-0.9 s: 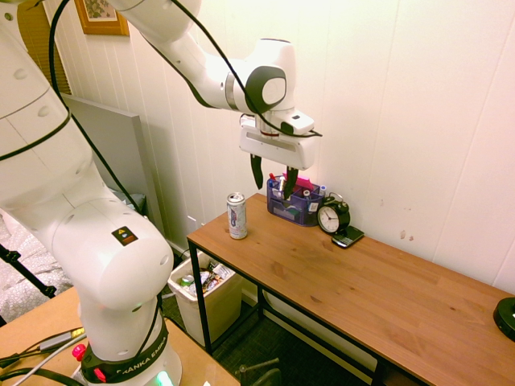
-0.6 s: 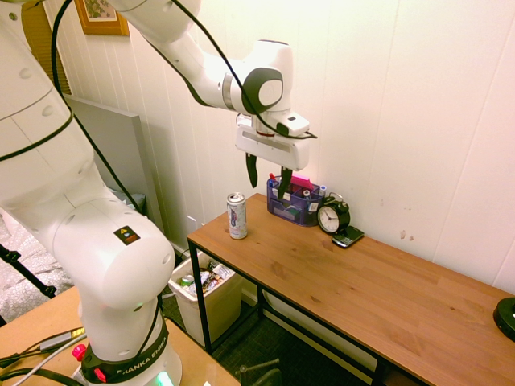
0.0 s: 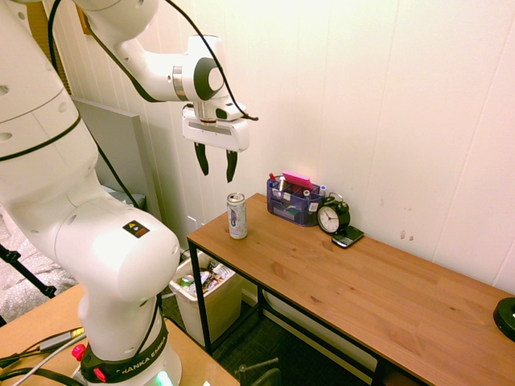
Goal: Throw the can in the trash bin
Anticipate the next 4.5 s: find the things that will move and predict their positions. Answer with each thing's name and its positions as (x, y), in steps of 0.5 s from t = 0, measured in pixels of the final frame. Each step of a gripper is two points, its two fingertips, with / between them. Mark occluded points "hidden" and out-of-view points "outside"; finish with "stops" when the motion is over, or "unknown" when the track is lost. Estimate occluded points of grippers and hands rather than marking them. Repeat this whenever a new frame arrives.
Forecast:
white drink can: (237, 216) (237, 216) (237, 216) (237, 216) (237, 216) (231, 199) (210, 169) (183, 155) (179, 170) (177, 181)
gripper: (230, 182)/(208, 175) (228, 199)/(208, 193) (237, 203)/(219, 196) (241, 207)/(224, 200) (244, 206)/(228, 199) (242, 205)/(232, 200) (213, 152)/(202, 148) (188, 142)/(178, 140) (181, 158)/(171, 157) (179, 175)/(170, 174)

